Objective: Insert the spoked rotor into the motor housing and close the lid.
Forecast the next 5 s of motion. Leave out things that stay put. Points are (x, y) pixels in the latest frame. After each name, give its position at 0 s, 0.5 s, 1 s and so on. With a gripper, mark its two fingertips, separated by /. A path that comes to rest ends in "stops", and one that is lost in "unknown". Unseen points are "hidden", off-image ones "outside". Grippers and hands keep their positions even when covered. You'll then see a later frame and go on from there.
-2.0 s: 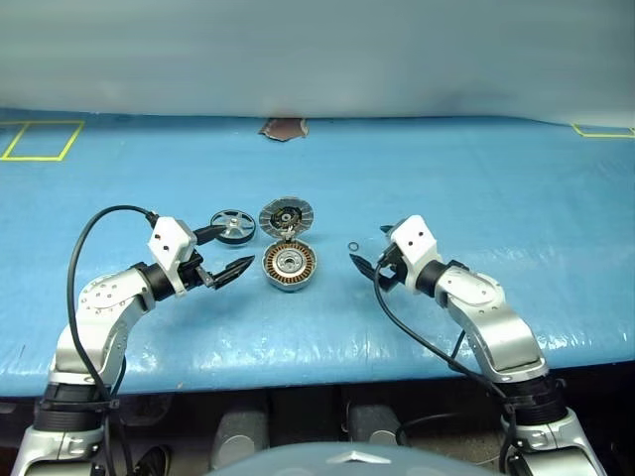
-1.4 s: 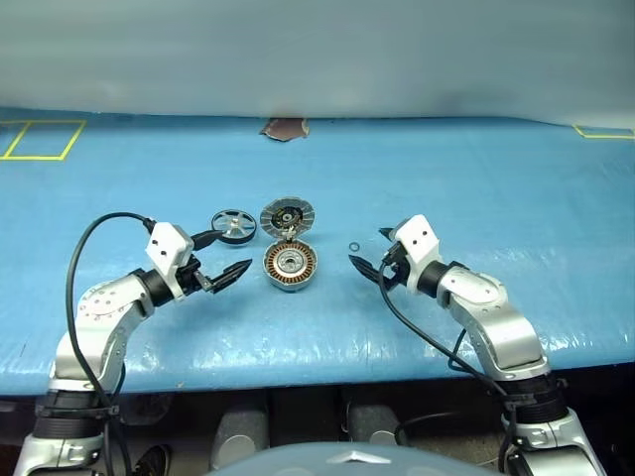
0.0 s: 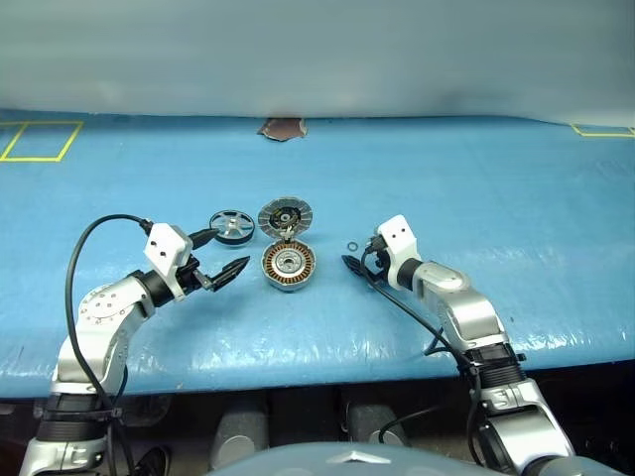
small black ring washer: (353, 246) (348, 241) (342, 235) (308, 237) (285, 258) stops
right gripper: (341, 256)/(370, 239) (339, 247)/(358, 236) (335, 239)/(348, 230) (301, 241)/(311, 231) (281, 258)/(288, 250) (278, 265)/(286, 256) (277, 267)/(291, 253) (281, 262)/(289, 252) (282, 259)/(286, 253) stops

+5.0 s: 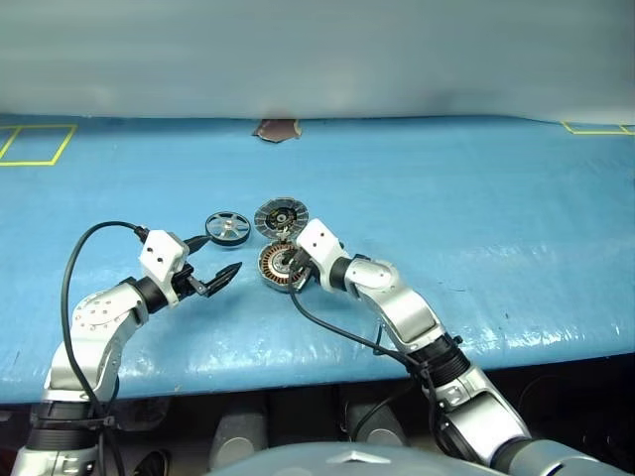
left gripper: (211, 237)/(242, 262) (210, 240)/(242, 266) (210, 237)/(242, 263) (209, 236)/(241, 262) (195, 217)/(229, 237) (177, 182)/(213, 209) (195, 185)/(203, 208) (218, 203)/(218, 226) (224, 218)/(222, 241) (225, 228)/(222, 245) (225, 233)/(223, 247)
right gripper: (282, 261)/(285, 256) (281, 264)/(284, 259) (281, 264)/(284, 260) (289, 264)/(291, 260) (289, 261)/(291, 258) (294, 260)/(296, 257) (292, 269)/(294, 266) (297, 278)/(299, 275) (295, 277)/(297, 274) (296, 274)/(298, 271) (305, 268)/(307, 265)

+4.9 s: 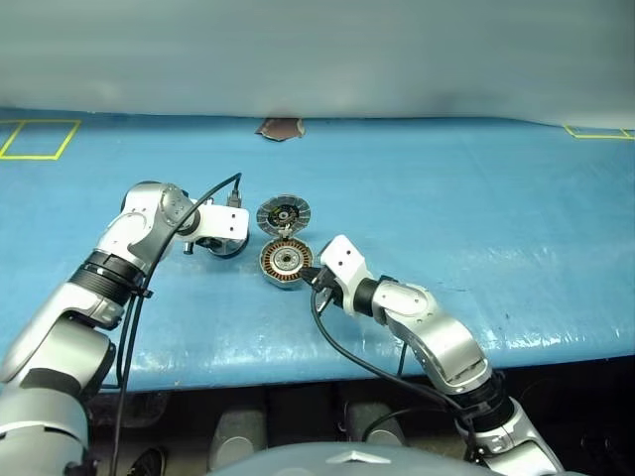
spoked rotor: (226, 238) (218, 249) (218, 249) (218, 249) (218, 249) (221, 248) (220, 247) (219, 246) (218, 244) (220, 241) (237, 233)
left gripper: (224, 230)/(222, 244) (226, 244)/(224, 261) (248, 238)/(246, 255) (277, 237)/(273, 253) (241, 225)/(238, 241) (216, 229)/(214, 245) (211, 236)/(208, 251) (208, 242)/(205, 255) (209, 244)/(207, 251) (211, 241)/(209, 247) (226, 231)/(224, 237)
right gripper: (299, 272)/(301, 269) (330, 255)/(332, 252) (321, 260)/(323, 257) (307, 271)/(309, 268) (308, 274)/(310, 272) (305, 272)/(307, 269) (302, 268)/(304, 265) (302, 265)/(304, 262) stops

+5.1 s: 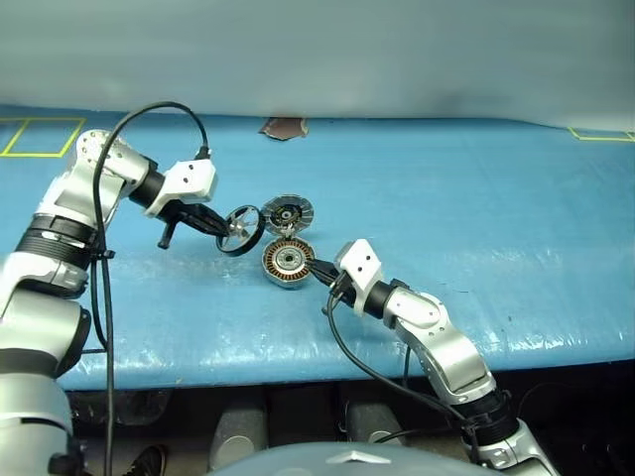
spoked rotor: (241, 231) (279, 230) (279, 242) (276, 246) (281, 247) (283, 248) (287, 249) (289, 251) (288, 254) (287, 257) (286, 259)
left gripper: (230, 229)/(228, 235) (268, 228)/(266, 234) (270, 237)/(267, 242) (268, 241)/(265, 246) (274, 239)/(271, 245) (275, 240)/(272, 246) (278, 241)/(274, 247) (281, 241)/(277, 247) (284, 236)/(277, 245) (287, 232)/(277, 242) (282, 227)/(273, 241)
right gripper: (304, 263)/(306, 260) (304, 266)/(306, 263) (307, 267)/(309, 264) (308, 265)/(310, 262) (308, 264)/(310, 261) (308, 265)/(310, 262) (309, 270)/(311, 267) (309, 277)/(311, 274) (309, 277)/(311, 274) (308, 277)/(310, 274) (305, 272)/(307, 269)

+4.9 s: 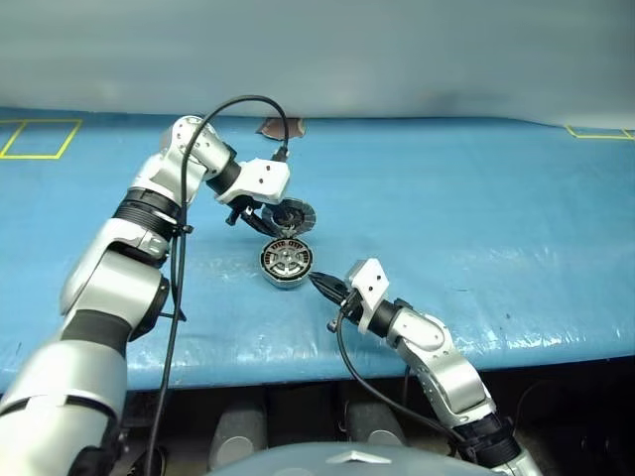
round metal motor lid: (289, 217) (285, 217) (283, 218) (283, 218) (284, 219) (282, 220) (280, 232) (277, 261) stops
motor housing with copper coils: (288, 263) (284, 263) (281, 264) (281, 264) (282, 265) (281, 266) (279, 267) (278, 268) stops
left gripper: (287, 224)/(277, 237) (264, 238)/(259, 259) (252, 250)/(251, 271) (246, 258)/(248, 277) (242, 263)/(247, 280) (240, 259)/(248, 276) (236, 255)/(245, 271) (222, 250)/(232, 266) (225, 244)/(234, 260) (230, 241)/(239, 257) (230, 242)/(239, 258)
right gripper: (308, 276)/(310, 273) (295, 257)/(297, 254) (286, 254)/(288, 251) (284, 258)/(286, 255) (301, 227)/(303, 224) (292, 195)/(294, 192) (274, 210)/(276, 206) (270, 251)/(272, 247) (267, 256)/(269, 252) (266, 266)/(281, 246) (263, 269)/(281, 246)

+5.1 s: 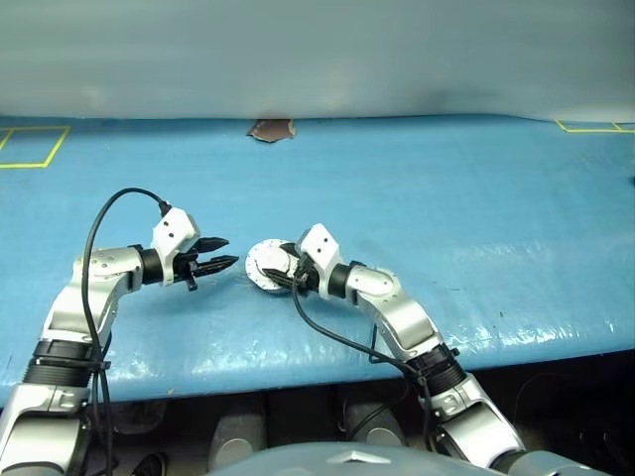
round metal motor lid: (272, 264) (271, 261) (276, 260) (283, 257) (284, 256) (284, 256) (285, 256) stops
motor housing with copper coils: (273, 269) (272, 267) (277, 265) (283, 262) (284, 261) (284, 261) (285, 261) stops
left gripper: (229, 242)/(239, 258) (227, 241)/(237, 256) (225, 241)/(236, 257) (228, 243)/(239, 259) (228, 246)/(239, 261) (244, 244)/(248, 250) (261, 252)/(263, 256) (268, 254)/(270, 257) stops
right gripper: (262, 270)/(280, 246) (259, 276)/(281, 245) (266, 272)/(285, 243) (273, 268)/(290, 238) (274, 267)/(290, 237) (275, 267)/(290, 237) (275, 267)/(290, 237) (279, 261)/(298, 233) (292, 244)/(316, 224) (312, 252)/(318, 260) (295, 247)/(305, 258)

